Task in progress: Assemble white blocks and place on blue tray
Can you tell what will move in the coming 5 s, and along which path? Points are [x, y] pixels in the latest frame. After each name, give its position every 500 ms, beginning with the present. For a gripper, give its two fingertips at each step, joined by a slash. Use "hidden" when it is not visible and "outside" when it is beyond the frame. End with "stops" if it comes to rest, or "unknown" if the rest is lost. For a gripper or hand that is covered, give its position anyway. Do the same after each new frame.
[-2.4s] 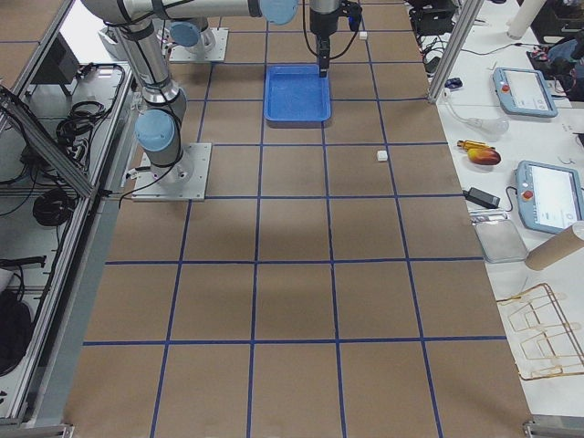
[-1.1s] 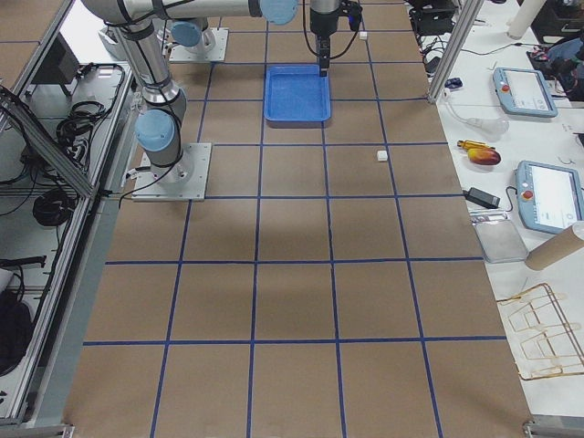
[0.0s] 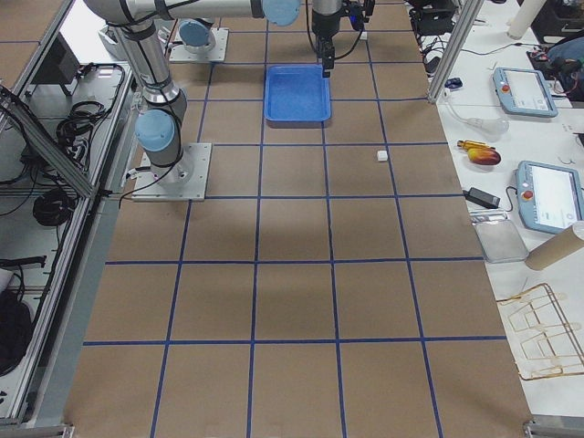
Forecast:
white block: [363, 36] hidden hidden hidden hidden [335, 51] [320, 63] [311, 75] [302, 87] [297, 92] [296, 92]
robot's left gripper: [361, 10]/[363, 20] [366, 26]/[367, 37] [364, 32]/[364, 41] [362, 36]/[362, 40] [359, 35]/[359, 39] [343, 45]/[342, 49] [319, 63]/[319, 67] [307, 81]/[307, 86] [300, 87]/[300, 92] [296, 92]/[296, 96] [296, 93]/[297, 101]
robot's right gripper: [322, 59]/[326, 77] [320, 64]/[329, 81] [328, 82]/[342, 99] [348, 110]/[367, 124] [362, 129]/[383, 138] [361, 138]/[384, 137] [363, 147]/[386, 143] [370, 152]/[393, 148] [368, 155]/[390, 153] [368, 158]/[389, 157] [370, 159]/[385, 158]

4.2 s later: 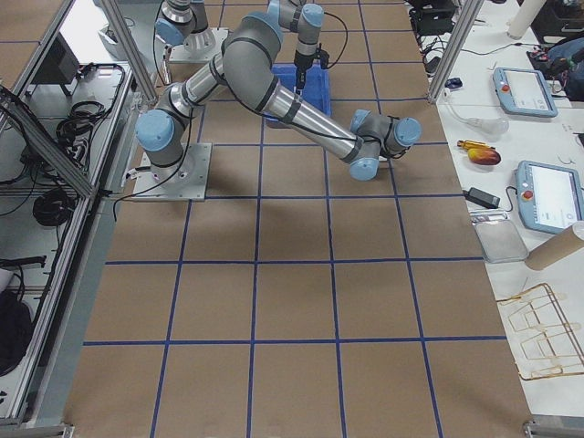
robot's left gripper: [297, 89]/[298, 94] [295, 93]/[295, 98] [297, 92]/[298, 102] [303, 82]/[304, 94] [302, 74]/[301, 83] [297, 81]/[297, 82] [294, 87]/[294, 87] stops
robot's right gripper: [367, 156]/[389, 155] [368, 158]/[389, 158] [373, 158]/[383, 158] [374, 150]/[384, 149] [356, 124]/[366, 124] [320, 107]/[330, 107] [297, 104]/[307, 105] [289, 102]/[299, 103] stops

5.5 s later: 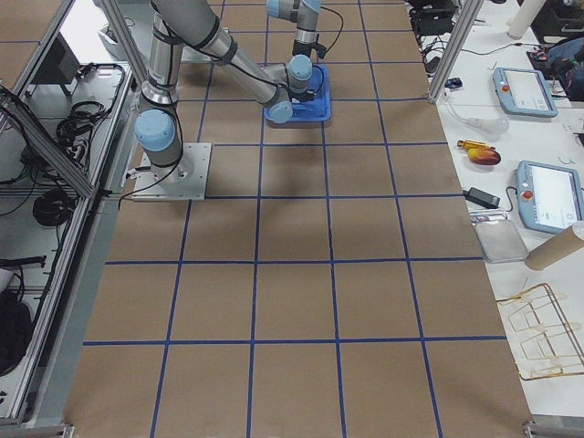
robot's left gripper: [295, 89]/[295, 89] [295, 89]/[295, 89] [295, 89]/[295, 89] [295, 89]/[295, 89] [300, 84]/[300, 85] [311, 65]/[311, 66] [311, 34]/[311, 35] [311, 5]/[310, 7] outside outside outside
robot's right gripper: [291, 102]/[300, 102] [288, 101]/[304, 102] [292, 97]/[312, 97] [296, 91]/[318, 94] [302, 77]/[325, 82] [304, 58]/[329, 66] [307, 63]/[326, 77] [311, 62]/[317, 81] [314, 59]/[316, 78] [309, 52]/[313, 70] [312, 51]/[317, 68]

